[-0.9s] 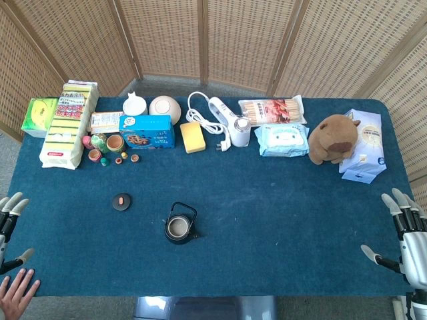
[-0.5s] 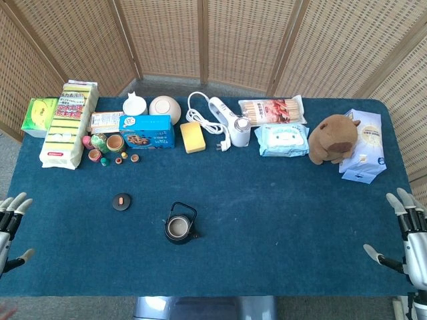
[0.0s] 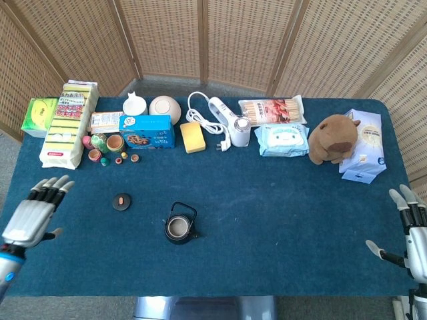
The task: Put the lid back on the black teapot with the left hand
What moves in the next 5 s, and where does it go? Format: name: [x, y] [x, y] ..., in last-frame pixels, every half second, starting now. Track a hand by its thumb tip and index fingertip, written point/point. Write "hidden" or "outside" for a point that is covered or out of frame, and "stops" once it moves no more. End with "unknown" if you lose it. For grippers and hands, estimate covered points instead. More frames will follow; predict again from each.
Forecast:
left robot hand: [61, 230]/[73, 183] [92, 215]/[117, 173] [122, 207]/[132, 183] [122, 204]/[132, 188] [121, 203]/[131, 193] [121, 202]/[131, 193] [122, 201]/[132, 191] [130, 200]/[140, 189] [155, 218]/[166, 208] [174, 226]/[184, 218] [179, 226]/[190, 218]
right robot hand: [367, 241]/[391, 191] [372, 239]/[398, 188] [374, 239]/[400, 189] [374, 241]/[400, 190] stops

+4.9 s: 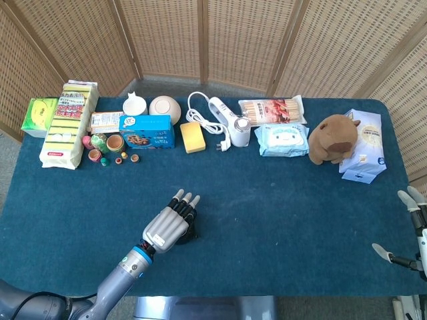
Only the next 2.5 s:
left robot hand: [179, 225]/[190, 217] [179, 227]/[192, 219] [179, 228]/[192, 220] [179, 229]/[193, 218] [172, 226]/[192, 199] [117, 210]/[137, 168]
right robot hand: [373, 245]/[399, 192] [374, 245]/[401, 192] [374, 245]/[400, 192] [375, 245]/[401, 192] [373, 246]/[398, 193] [366, 247]/[389, 194]

